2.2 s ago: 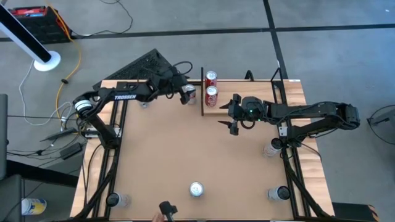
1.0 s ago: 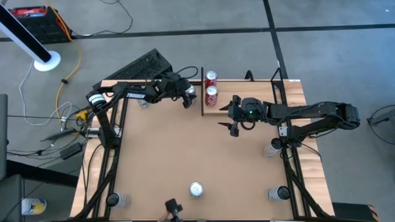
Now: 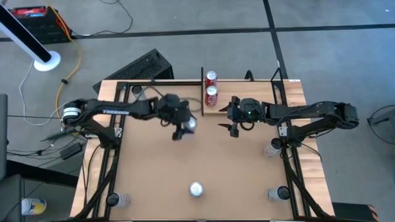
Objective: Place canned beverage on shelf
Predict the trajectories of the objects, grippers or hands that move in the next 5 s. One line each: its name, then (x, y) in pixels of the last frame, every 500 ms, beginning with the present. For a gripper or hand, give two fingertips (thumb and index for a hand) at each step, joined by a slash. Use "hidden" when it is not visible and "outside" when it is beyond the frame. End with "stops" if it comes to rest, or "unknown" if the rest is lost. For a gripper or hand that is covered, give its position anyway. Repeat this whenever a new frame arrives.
silver soda can: (189, 126) (220, 133) (226, 134) (224, 133) (224, 133) (224, 133) (224, 133) (224, 133) (225, 133) (227, 128) (229, 114)
robot's left gripper: (197, 121)/(195, 132) (226, 124)/(225, 136) (232, 127)/(231, 138) (233, 120)/(232, 135) (229, 116)/(227, 132) (190, 87)/(192, 103) (176, 91)/(183, 106) stops
robot's right gripper: (218, 124)/(219, 112) (227, 127)/(228, 114) (230, 129)/(231, 116) (230, 128)/(231, 115) (233, 128)/(234, 115) (230, 135)/(230, 122) (225, 134)/(227, 121) (222, 135)/(224, 123) (223, 135)/(224, 123) (226, 132)/(227, 121) (227, 113)/(228, 103)

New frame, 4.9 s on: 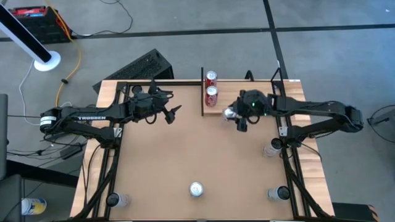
silver soda can: (229, 117) (231, 102) (230, 102) (230, 102) (230, 102) (230, 101) (229, 100) (229, 97) (229, 95) (229, 92) (229, 89)
robot's right gripper: (227, 117)/(229, 106) (229, 103)/(231, 93) (229, 101)/(231, 90) (227, 95)/(230, 82) (229, 115)/(228, 105) (233, 114)/(233, 113) (230, 104)/(230, 104) (230, 103)/(230, 103) (230, 101)/(230, 101) (230, 95)/(230, 95) (230, 90)/(230, 90)

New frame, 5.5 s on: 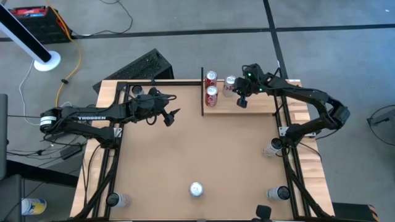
robot's left gripper: (172, 96)/(180, 109) (173, 96)/(180, 109) (173, 96)/(180, 109) (178, 103)/(182, 117) (180, 107)/(183, 121) (181, 112)/(184, 127) (182, 115)/(184, 131) (183, 117)/(184, 133) stops
robot's right gripper: (233, 91)/(233, 91) (232, 86)/(232, 86) (232, 84)/(232, 84) (233, 90)/(233, 90) (214, 138)/(214, 137) (206, 178)/(205, 177) (198, 195)/(193, 188) (200, 196)/(191, 179) (201, 197)/(192, 181) stops

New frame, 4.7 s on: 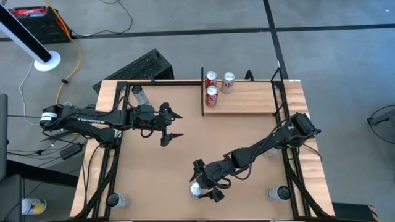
silver soda can: (196, 189) (203, 180) (210, 171) (219, 154) (234, 114) (232, 100) (230, 96) stops
robot's left gripper: (183, 118)/(183, 134) (183, 118)/(183, 134) (182, 117)/(183, 132) (183, 115)/(184, 130) (181, 106)/(184, 121) (181, 105)/(184, 120) (181, 105)/(184, 120) stops
robot's right gripper: (199, 198)/(190, 182) (198, 195)/(192, 184) (201, 191)/(196, 179) (221, 159)/(219, 147) (233, 116)/(234, 105) (231, 98)/(232, 89) (228, 94)/(231, 86) (227, 95)/(231, 84) (229, 94)/(234, 83) (251, 126)/(259, 115) (266, 141)/(279, 133)

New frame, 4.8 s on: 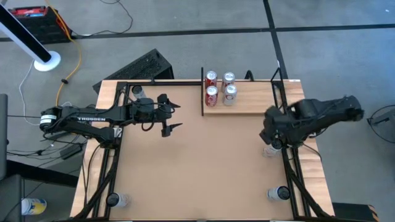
tall silver can with black top: (272, 148) hidden hidden hidden (272, 148) (263, 142) (256, 113) (252, 88) (249, 79) (246, 81) (246, 81)
hand on the right: outside outside outside outside outside outside outside outside (293, 211)/(296, 204) (286, 204)/(289, 198) (285, 204)/(288, 196)
robot's right gripper: (265, 136)/(276, 127) (267, 147)/(280, 139) (266, 148)/(277, 137) (272, 146)/(282, 135) (275, 147)/(284, 136) (270, 144)/(276, 135) (260, 113)/(266, 103) (254, 86)/(257, 76) (251, 80)/(253, 71) stops

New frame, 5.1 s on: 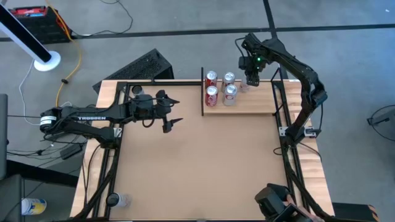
robot's left gripper: (180, 102)/(183, 118) (180, 103)/(183, 118) (180, 103)/(183, 118) (178, 103)/(182, 118) (169, 130)/(168, 144) (141, 135)/(143, 152) (132, 124)/(135, 140) (133, 137)/(134, 153) (122, 164)/(120, 181) (117, 182)/(115, 201) (117, 190)/(114, 210)
robot's right gripper: (249, 81)/(251, 70) (248, 81)/(251, 69) (249, 76)/(252, 63) (246, 90)/(247, 77) (239, 136)/(232, 120) (182, 187)/(172, 169) (137, 198)/(131, 179) (138, 193)/(134, 176) (180, 158)/(178, 141) (205, 134)/(206, 118) (214, 133)/(216, 118)

